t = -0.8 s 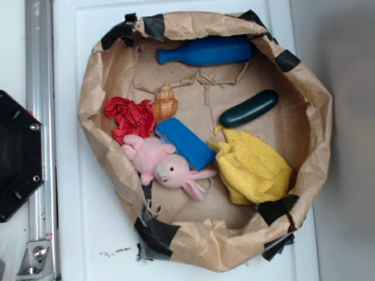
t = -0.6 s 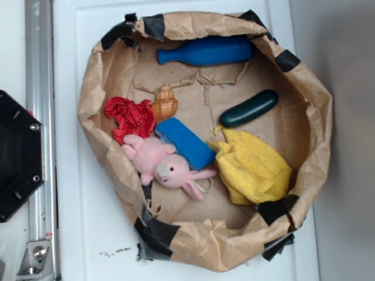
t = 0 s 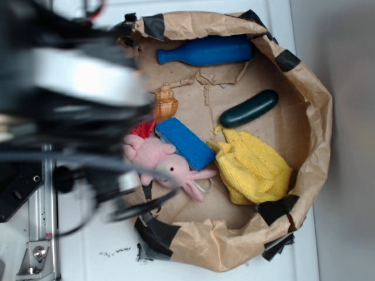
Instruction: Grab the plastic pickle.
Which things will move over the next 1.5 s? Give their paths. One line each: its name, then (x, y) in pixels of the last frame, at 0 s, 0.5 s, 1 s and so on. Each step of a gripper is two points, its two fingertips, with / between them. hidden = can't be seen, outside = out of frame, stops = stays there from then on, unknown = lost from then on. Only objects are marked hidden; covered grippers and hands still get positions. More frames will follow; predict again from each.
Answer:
black robot gripper: (114, 67)/(114, 123) (219, 62)/(227, 113) (243, 76)/(254, 117) (242, 91)/(251, 114)

